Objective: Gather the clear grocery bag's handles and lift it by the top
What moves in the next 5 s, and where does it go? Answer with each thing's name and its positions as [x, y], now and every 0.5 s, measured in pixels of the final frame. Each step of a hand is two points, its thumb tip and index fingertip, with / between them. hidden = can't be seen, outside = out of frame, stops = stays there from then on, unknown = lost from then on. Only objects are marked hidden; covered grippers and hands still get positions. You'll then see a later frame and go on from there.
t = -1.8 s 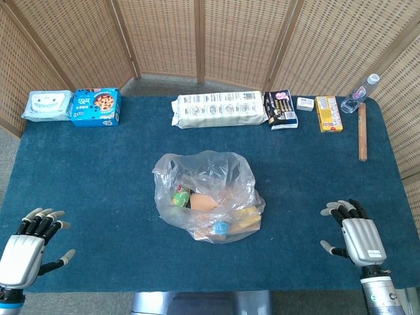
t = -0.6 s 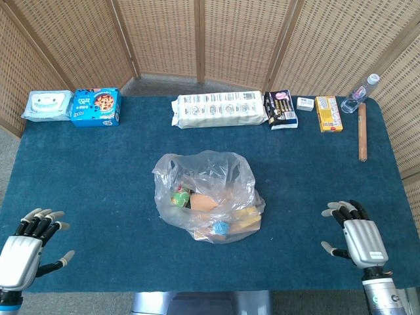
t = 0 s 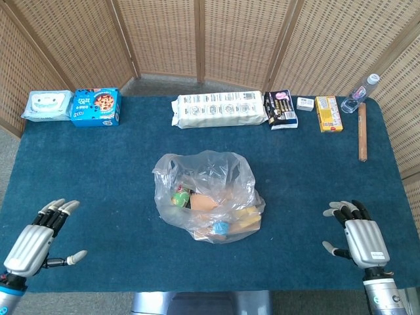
left robot hand: [86, 252]/[79, 203] [96, 242]/[93, 194] [116, 235]/[119, 189] [138, 222]/[142, 181] [160, 212]/[164, 174] [176, 199]/[180, 165] [182, 181]/[192, 158] [178, 160]/[195, 152] [173, 144]/[198, 152] [165, 136]/[196, 144] [135, 150]/[175, 155]
right robot hand: [324, 243]/[324, 214] [324, 242]/[325, 214] [326, 243]/[327, 214] [328, 243]/[328, 214] [329, 243]/[331, 214] [331, 244]/[333, 215] stops

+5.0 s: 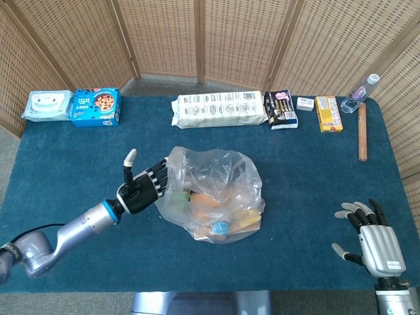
left robot hand: [135, 150]/[175, 155] [159, 150]/[192, 160] [157, 155]/[189, 165] [168, 153]/[199, 164] [185, 148]/[211, 155] [185, 145]/[203, 147] [156, 142]/[171, 142] [127, 136]/[156, 141] [125, 143]/[170, 145] [135, 155]/[185, 143] [132, 154]/[179, 138]

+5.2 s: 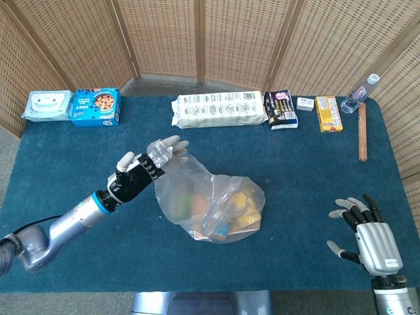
left robot hand: [133, 154]/[178, 137] [137, 154]/[180, 136] [149, 155]/[191, 138] [162, 154]/[203, 139] [167, 151]/[207, 138] [172, 151]/[211, 138] [170, 150]/[209, 137] [175, 151]/[211, 139] [177, 151]/[215, 140] [173, 150]/[212, 138] [163, 149]/[204, 137]
right robot hand: [328, 242]/[329, 215] [325, 240]/[326, 213] [299, 236]/[294, 209] [266, 235]/[254, 206] [248, 229]/[234, 199] [234, 228]/[217, 201] [245, 222]/[232, 199] [241, 221]/[224, 192] [232, 224]/[215, 196] [253, 210]/[239, 188] [287, 207]/[276, 185]

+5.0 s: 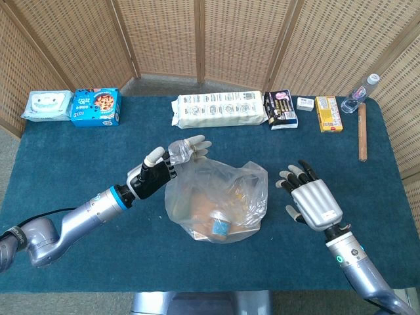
left robot hand: [163, 149]/[204, 137] [165, 150]/[207, 138] [164, 146]/[206, 135] [164, 145]/[206, 133] [163, 143]/[204, 132] [161, 143]/[201, 132] [158, 145]/[199, 133] [157, 147]/[199, 134] [158, 150]/[201, 138] [157, 154]/[201, 145] [159, 157]/[203, 148]
right robot hand: [287, 207]/[276, 185] [274, 203]/[261, 177] [262, 205]/[247, 178] [247, 214]/[233, 180] [236, 215]/[227, 181] [237, 212]/[237, 189] [240, 208]/[251, 197] [241, 204]/[254, 195] [244, 201]/[255, 190] [249, 197]/[255, 180] [253, 192]/[252, 165]

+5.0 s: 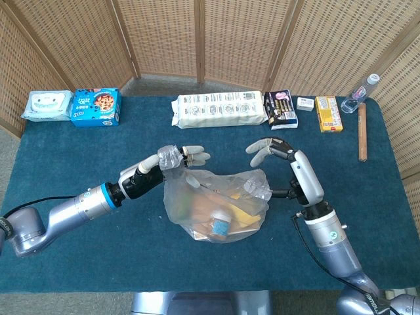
left robot hand: [159, 157]/[203, 148] [162, 159]/[208, 152] [172, 161]/[217, 155] [185, 168]/[230, 161] [194, 171]/[236, 165] [189, 173]/[233, 167] [189, 173]/[234, 167] [190, 173]/[235, 166] [196, 173]/[239, 167] [205, 178]/[248, 171] [215, 179]/[256, 175]
right robot hand: [253, 192]/[252, 165] [250, 185]/[247, 147] [245, 179]/[240, 136] [240, 177]/[234, 134] [234, 176]/[228, 134] [237, 169]/[232, 125] [239, 169]/[234, 126] [241, 169]/[236, 126] [240, 171]/[233, 128] [235, 172]/[228, 129] [231, 174]/[224, 132]

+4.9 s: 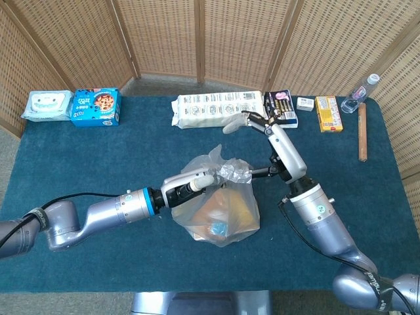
left robot hand: [213, 179]/[255, 174] [224, 182]/[264, 180] [232, 184]/[268, 183] [232, 185]/[270, 190] [216, 174]/[259, 176] [207, 167]/[251, 167] [211, 176]/[250, 170] [211, 178]/[250, 171] [214, 178]/[254, 172] [219, 176]/[260, 176] [204, 162]/[249, 167]
right robot hand: [232, 174]/[224, 131] [228, 175]/[220, 134] [226, 174]/[218, 132] [220, 172]/[213, 131] [227, 167]/[222, 125] [234, 165]/[230, 121] [234, 165]/[229, 120] [235, 165]/[230, 119] [232, 166]/[226, 120] [232, 166]/[221, 122] [235, 165]/[228, 122]

